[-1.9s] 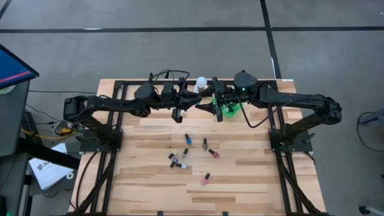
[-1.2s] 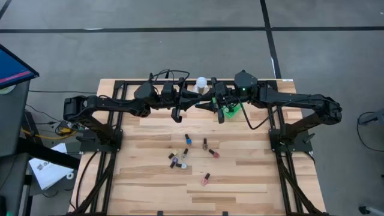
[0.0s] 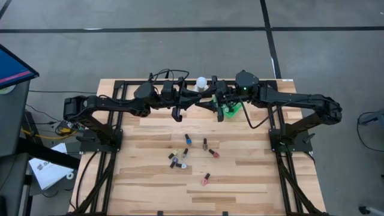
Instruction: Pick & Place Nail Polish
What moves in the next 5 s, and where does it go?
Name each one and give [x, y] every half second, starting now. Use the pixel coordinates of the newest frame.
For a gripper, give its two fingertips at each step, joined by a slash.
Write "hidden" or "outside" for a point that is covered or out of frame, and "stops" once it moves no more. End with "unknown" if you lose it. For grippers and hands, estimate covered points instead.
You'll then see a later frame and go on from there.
teal nail polish bottle: [198, 100] [198, 101] [198, 101] [198, 100] [203, 99] [215, 99] hidden hidden hidden hidden [224, 101]
robot's left gripper: [202, 96]/[201, 98] [201, 96]/[201, 98] [202, 96]/[201, 99] [202, 96]/[201, 99] [202, 93]/[201, 101] [195, 91]/[194, 101] [186, 91]/[185, 100] [186, 93]/[186, 102] [182, 117]/[181, 126] [191, 131]/[188, 140] [190, 136]/[186, 144]
robot's right gripper: [195, 104]/[194, 98] [193, 107]/[192, 100] [191, 107]/[190, 100] [191, 105]/[190, 101] [196, 99]/[196, 97] [218, 90]/[219, 89] [226, 102]/[227, 101] [225, 106]/[227, 104] [222, 106]/[226, 100] [222, 100]/[226, 94] [223, 104]/[226, 98]

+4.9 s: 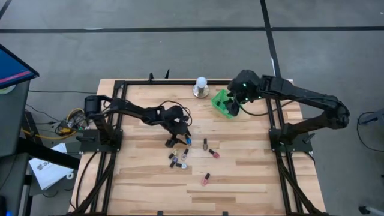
blue nail polish bottle: [188, 140] [190, 133] [192, 126] [194, 119] [190, 117] [187, 115] [187, 117] [187, 118] [187, 118] [187, 118] [205, 102]
robot's left gripper: [191, 136]/[186, 144] [189, 137]/[186, 143] [189, 137]/[188, 139] [194, 118]/[194, 120] [186, 110]/[186, 112] [186, 117]/[186, 118] [186, 118]/[186, 119] [186, 120]/[185, 121] [186, 120]/[185, 121] [186, 119]/[185, 121] [187, 116]/[185, 121]
robot's right gripper: [224, 103]/[227, 96] [222, 107]/[226, 100] [228, 99]/[233, 94] [214, 98]/[217, 91] [204, 107]/[203, 96] [204, 117]/[202, 106] [194, 123]/[191, 112] [187, 127]/[183, 118] [187, 123]/[185, 118] [187, 121]/[186, 118] [204, 101]/[203, 98]

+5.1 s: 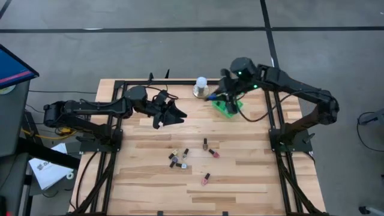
blue nail polish bottle: [209, 98] [228, 104] hidden hidden hidden [221, 105] stops
cream nail polish bottle: [173, 154] [173, 154] [173, 154] [173, 154] [173, 154] [173, 154] [173, 154] [173, 154] [174, 153] [173, 152] [175, 136]
robot's left gripper: [187, 117]/[184, 121] [186, 118]/[184, 122] [186, 118]/[184, 122] [186, 118]/[184, 122] [187, 118]/[184, 121] [185, 122]/[183, 125] [177, 138]/[176, 144] [170, 149]/[172, 156] [171, 151]/[174, 157] [169, 152]/[170, 154] [172, 143]/[172, 144]
robot's right gripper: [213, 99]/[212, 96] [232, 98]/[233, 97] [229, 107]/[230, 105] [227, 105]/[227, 103] [227, 106]/[228, 104] [227, 107]/[228, 103] [229, 98]/[231, 94] [233, 92]/[235, 87] [232, 92]/[235, 88] [231, 95]/[233, 91] [218, 98]/[220, 93]

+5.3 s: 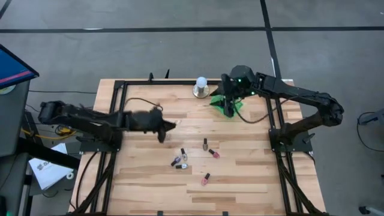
cream nail polish bottle: [176, 124] [178, 118] [188, 124] [188, 124] [188, 124] [188, 126] [188, 123] [206, 116] [223, 109] hidden hidden
robot's left gripper: [174, 126]/[175, 127] [176, 121]/[176, 122] [186, 127]/[185, 128] [187, 128]/[186, 128] [187, 128]/[186, 128] [187, 128]/[186, 128] [187, 125]/[187, 126] stops
robot's right gripper: [210, 104]/[210, 97] [199, 112]/[197, 101] [194, 124]/[190, 114] [193, 130]/[189, 120] [192, 129]/[188, 120] [191, 126]/[190, 123] [192, 122]/[191, 120] [210, 100]/[210, 98] [233, 102]/[233, 100] [235, 107]/[235, 106] [235, 109]/[235, 106]

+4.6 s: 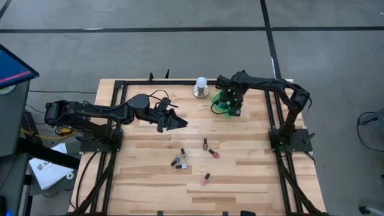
purple nail polish bottle: [176, 161] [176, 161] [176, 161] [176, 161] [176, 161] [176, 162] [176, 162] [175, 161] [176, 156] [177, 144] [176, 128]
robot's left gripper: [188, 123]/[187, 125] [188, 124]/[187, 126] [183, 140]/[182, 146] [173, 154]/[174, 160] [173, 157]/[175, 162] [174, 158]/[176, 163] [175, 160]/[177, 165] [171, 159]/[174, 164] [171, 160]/[172, 161] [177, 139]/[178, 141] [174, 122]/[174, 122]
robot's right gripper: [236, 107]/[236, 106] [235, 109]/[235, 105] [231, 106]/[232, 100] [230, 97]/[232, 91] [229, 96]/[231, 90] [229, 96]/[231, 90] [229, 97]/[231, 91] [229, 97]/[231, 91] [229, 97]/[230, 91] [214, 106]/[214, 101] [198, 119]/[195, 110]

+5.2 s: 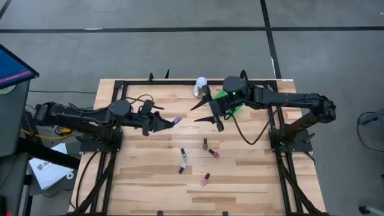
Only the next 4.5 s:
purple nail polish bottle: [175, 122] [182, 126] [188, 125] [193, 126] [192, 126] [192, 127] [208, 110] [231, 102] hidden hidden
robot's left gripper: [174, 124]/[173, 125] [181, 130]/[180, 131] [188, 127]/[187, 127] [191, 128]/[190, 129] [191, 128]/[190, 129] [190, 130]/[190, 130] [191, 127]/[190, 129] [184, 116]/[182, 118] [179, 114]/[177, 115] [179, 113]/[177, 115]
robot's right gripper: [194, 120]/[191, 110] [194, 125]/[190, 114] [194, 128]/[190, 118] [196, 130]/[192, 121] [196, 129]/[194, 123] [194, 129]/[193, 126] [212, 99]/[212, 96] [235, 100]/[236, 98] [236, 106]/[236, 104] [239, 108]/[239, 104]

